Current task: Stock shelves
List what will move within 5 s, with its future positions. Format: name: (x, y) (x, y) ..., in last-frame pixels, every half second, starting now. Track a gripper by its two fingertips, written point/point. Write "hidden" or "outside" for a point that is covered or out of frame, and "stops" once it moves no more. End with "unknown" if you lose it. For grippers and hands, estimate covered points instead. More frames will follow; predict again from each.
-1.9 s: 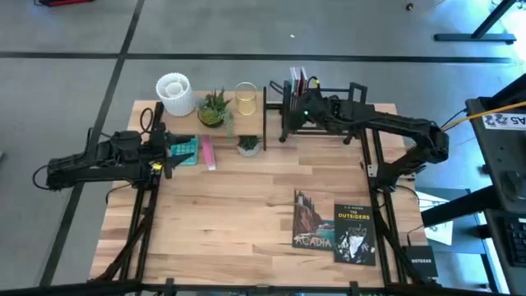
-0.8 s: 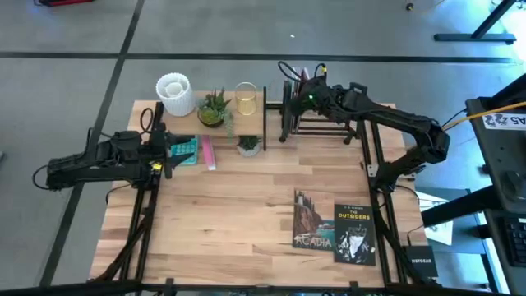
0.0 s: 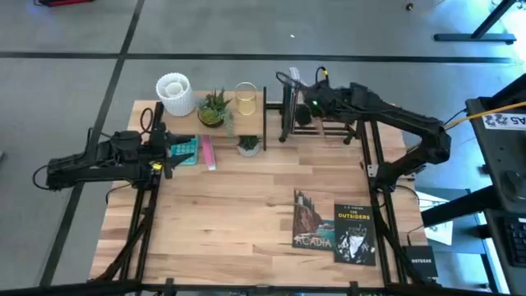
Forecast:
pink and purple landscape notebook: (316, 109) (328, 194) (352, 243) (352, 232) (325, 224) (316, 220) (311, 220) (313, 221) (319, 230) (318, 238) (317, 235)
right gripper: (314, 113)/(318, 113) (321, 183)/(325, 180) (340, 229)/(344, 226) (340, 216)/(343, 213) (311, 213)/(313, 210) (302, 216)/(303, 213) (299, 221)/(299, 217) (303, 228)/(302, 223) (305, 234)/(304, 230) (301, 241)/(300, 236) (297, 238)/(295, 233)

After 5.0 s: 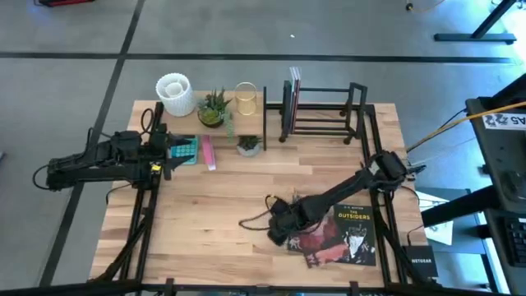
Acadia notebook: (296, 99) (296, 99) (296, 99) (296, 99) (296, 99) (296, 99) (296, 99) (297, 99) (299, 100) (315, 145) (342, 219)
left gripper: (194, 155)/(192, 141) (194, 155)/(192, 141) (194, 156)/(193, 141) (195, 156)/(193, 141) (197, 158)/(196, 143) (198, 160)/(197, 146) (199, 167)/(199, 152) stops
right gripper: (297, 238)/(295, 233) (298, 231)/(298, 225) (299, 238)/(299, 231) (300, 244)/(300, 238) (296, 196)/(299, 184) (296, 134)/(304, 125) (291, 125)/(302, 121) (294, 121)/(302, 119) (296, 117)/(302, 116) (312, 154)/(316, 153) (336, 219)/(340, 217)

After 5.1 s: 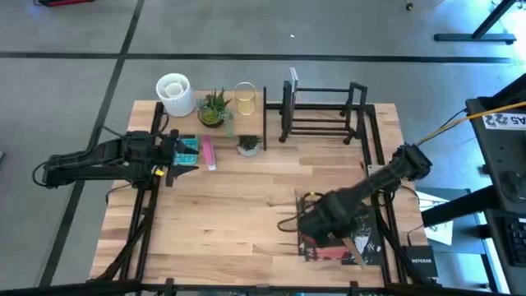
pink and purple landscape notebook: (323, 229) (323, 229) (314, 230) (311, 231) (311, 231) (313, 231) (318, 230) (318, 229) (318, 229) hidden hidden
Acadia notebook: (347, 234) (354, 238) (330, 226) (317, 225) (313, 227) (314, 226) (318, 225) (318, 225) (318, 224) (318, 222) (318, 220)
right gripper: (340, 232)/(344, 229) (345, 238)/(348, 235) (318, 230)/(319, 226) (302, 228)/(302, 223) (292, 229)/(290, 222) (290, 225)/(288, 217) (295, 220)/(294, 214) (302, 240)/(300, 236) (309, 261)/(306, 258) (312, 257)/(309, 255) (312, 246)/(309, 243)

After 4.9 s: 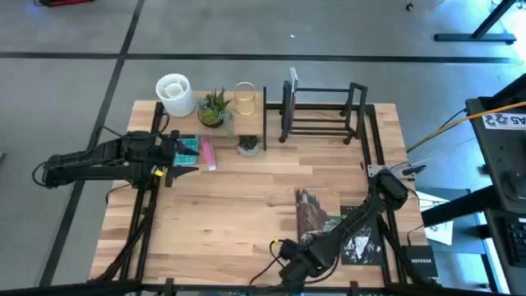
right gripper: (315, 253)/(311, 251) (299, 216)/(298, 210) (289, 119)/(298, 117) (287, 101)/(298, 99) (288, 95)/(298, 95) (288, 95)/(297, 95) (287, 95)/(296, 95) stops

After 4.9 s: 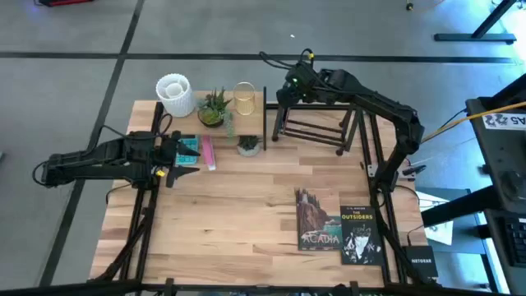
pink and purple landscape notebook: (290, 99) (290, 99) (290, 99) (291, 98) (300, 109) (322, 137) (325, 236) (345, 258) (341, 231) (330, 217) (320, 214)
right gripper: (288, 97)/(293, 98) (288, 97)/(293, 98) (288, 98)/(292, 99) (286, 97)/(291, 97) (292, 107)/(296, 107) (309, 136)/(313, 134) (314, 217)/(318, 215) (339, 239)/(343, 238) (336, 213)/(340, 211) (322, 199)/(325, 196) (308, 198)/(309, 194)

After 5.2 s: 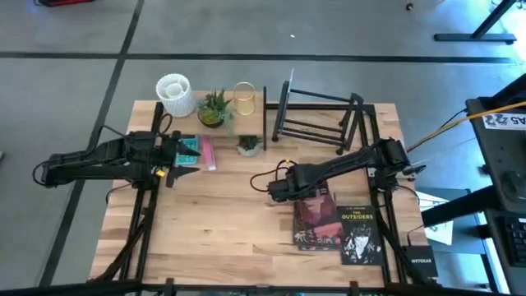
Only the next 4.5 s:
Acadia notebook: (318, 220) (318, 220) (318, 220) (318, 220) (318, 221) (319, 222) (319, 223) (319, 227) (319, 230) (319, 231)
pink and purple landscape notebook: (316, 213) (315, 211) (315, 210) (315, 211) (317, 212) (320, 214) (321, 215) (321, 220) (321, 224) (321, 225)
left gripper: (201, 169)/(201, 155) (214, 176)/(214, 161) (259, 208)/(264, 193) (275, 207)/(279, 194) (283, 216)/(286, 201) (291, 224)/(293, 208) (297, 232)/(299, 214) (296, 236)/(299, 218) (295, 241)/(298, 221) (295, 243)/(298, 223)
right gripper: (302, 198)/(303, 193) (307, 223)/(304, 217) (330, 256)/(325, 252) (345, 261)/(339, 258) (346, 258)/(340, 254) (348, 254)/(342, 251) stops

